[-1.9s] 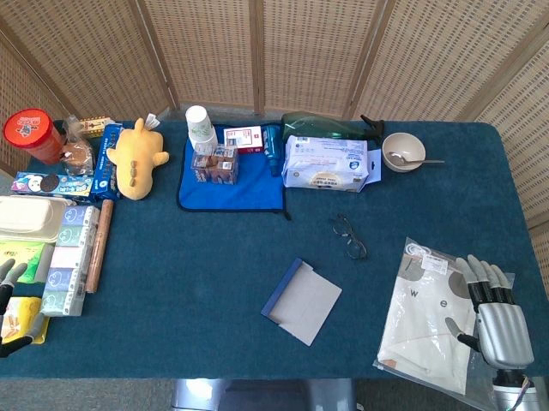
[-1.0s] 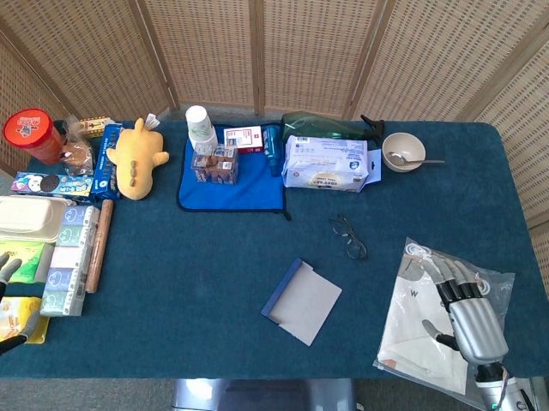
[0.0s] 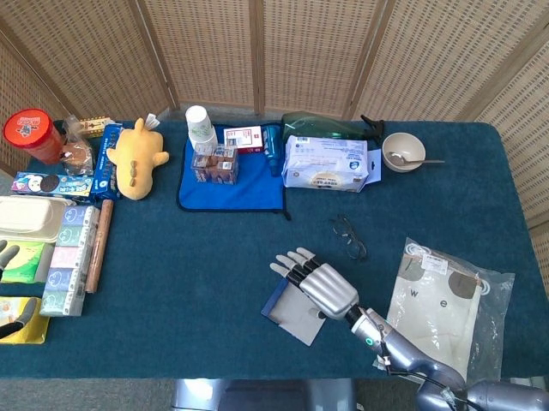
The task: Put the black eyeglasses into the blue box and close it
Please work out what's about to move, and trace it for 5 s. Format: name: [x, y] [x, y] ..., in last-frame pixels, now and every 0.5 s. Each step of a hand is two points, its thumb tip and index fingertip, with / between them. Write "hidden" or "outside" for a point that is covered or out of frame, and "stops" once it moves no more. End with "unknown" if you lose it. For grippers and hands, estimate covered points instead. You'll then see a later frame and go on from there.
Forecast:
blue box with grey lining: [301, 301] [301, 301] [301, 301] [304, 306] [311, 311] [316, 309] [321, 306] stops
right robot hand: [316, 312]/[271, 265] [306, 301]/[261, 261] [301, 294]/[263, 263] [306, 287]/[278, 263] [318, 280]/[297, 256] [332, 275]/[313, 248] [339, 269]/[319, 240] [338, 260]/[317, 224] [336, 251]/[317, 212] [332, 248]/[316, 209] [338, 246]/[323, 205]

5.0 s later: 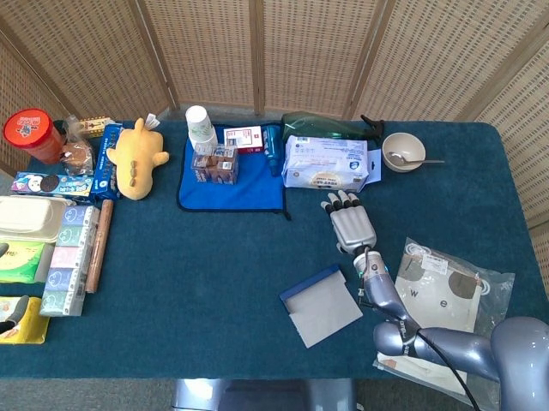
black eyeglasses: hidden [355, 235] [359, 234] [359, 234] [359, 232] [359, 231] [359, 229] [358, 229] [359, 234] [360, 237] [362, 263]
right robot hand: [338, 246]/[323, 205] [357, 243]/[343, 204] [364, 240]/[350, 197] [359, 247]/[347, 210] [359, 242]/[352, 215] [359, 242]/[353, 221] [354, 237]/[352, 223] [357, 234]/[355, 224] [359, 234]/[359, 229] [362, 237]/[361, 233] [366, 263]/[365, 258]

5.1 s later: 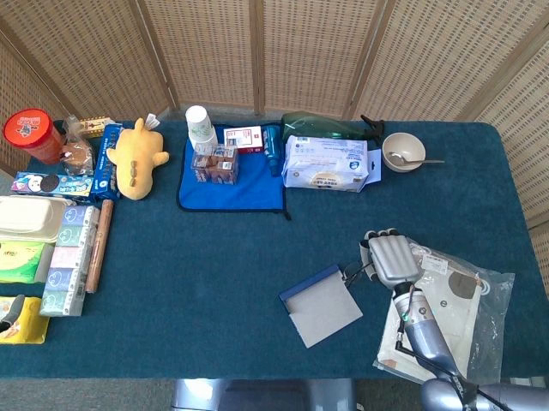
black eyeglasses: [362, 269] [353, 292] [333, 310] [323, 314] [319, 312] stops
left robot hand: [21, 295]/[0, 247] [19, 296]/[0, 247] [16, 299]/[0, 249] [13, 301]/[0, 251] [11, 301]/[0, 252] [11, 301]/[0, 252] [9, 303]/[0, 253] [7, 304]/[0, 254] stops
right robot hand: [367, 269]/[365, 265] [359, 291]/[355, 286] [342, 309]/[335, 302] [332, 315]/[324, 308] [330, 313]/[321, 299] [331, 314]/[314, 284] [327, 309]/[302, 269] [321, 308]/[296, 266] [321, 305]/[296, 264] [323, 304]/[298, 262] [328, 304]/[304, 262]

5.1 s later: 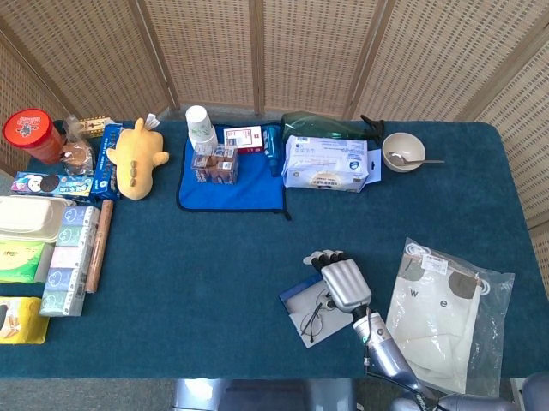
black eyeglasses: [317, 314] [317, 314] [317, 314] [317, 312] [315, 303] [314, 302] [314, 301] [314, 301] [313, 299] [312, 295] [312, 295]
right robot hand: [329, 304]/[305, 262] [332, 310]/[304, 264] [335, 318]/[303, 268] [328, 312]/[294, 261] [325, 299]/[292, 248] [331, 290]/[301, 237] [329, 310]/[295, 256] [317, 314]/[280, 261] [312, 306]/[276, 253] [314, 295]/[280, 241] [313, 300]/[282, 250]

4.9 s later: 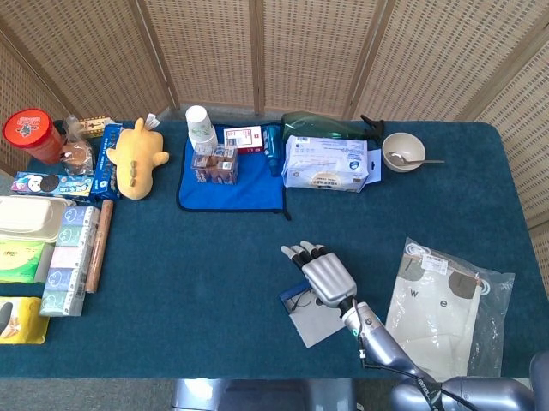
black eyeglasses: [312, 295] [312, 295] [313, 295] [319, 296] [326, 299] [328, 310] [325, 321] [324, 329] [326, 333] [326, 337] [326, 338]
blue box with grey lining: [321, 306] [321, 306] [322, 306] [326, 309] [331, 313] [331, 323] [329, 335] [329, 343] [329, 348] [329, 352] [329, 354]
left robot hand: [10, 302]/[0, 253] [16, 301]/[0, 252] [25, 301]/[2, 249] [33, 298]/[10, 247] [37, 297]/[16, 245] [36, 299]/[14, 247] [31, 301]/[7, 250] [29, 302]/[4, 251] [28, 303]/[3, 252] [26, 304]/[1, 254] [25, 306]/[0, 255]
right robot hand: [317, 301]/[282, 248] [287, 298]/[280, 263] [297, 297]/[298, 272] [318, 293]/[318, 275] [328, 296]/[331, 279] [329, 307]/[333, 289] [326, 319]/[329, 300] [326, 327]/[329, 308] [327, 333]/[331, 313] [327, 338]/[331, 317] [322, 340]/[321, 300]

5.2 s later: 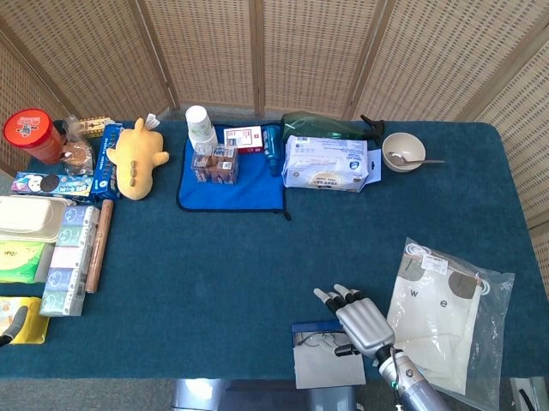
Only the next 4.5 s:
left robot hand: [24, 307]/[0, 256] [17, 303]/[0, 253] [13, 300]/[0, 251] outside outside outside outside outside outside outside
right robot hand: [320, 341]/[316, 291] [341, 350]/[330, 295] [350, 371]/[336, 315] [356, 385]/[341, 327] [357, 389]/[347, 329] [357, 390]/[346, 332] [355, 389]/[345, 333] [353, 388]/[344, 332] [351, 388]/[343, 330] [346, 386]/[334, 331]

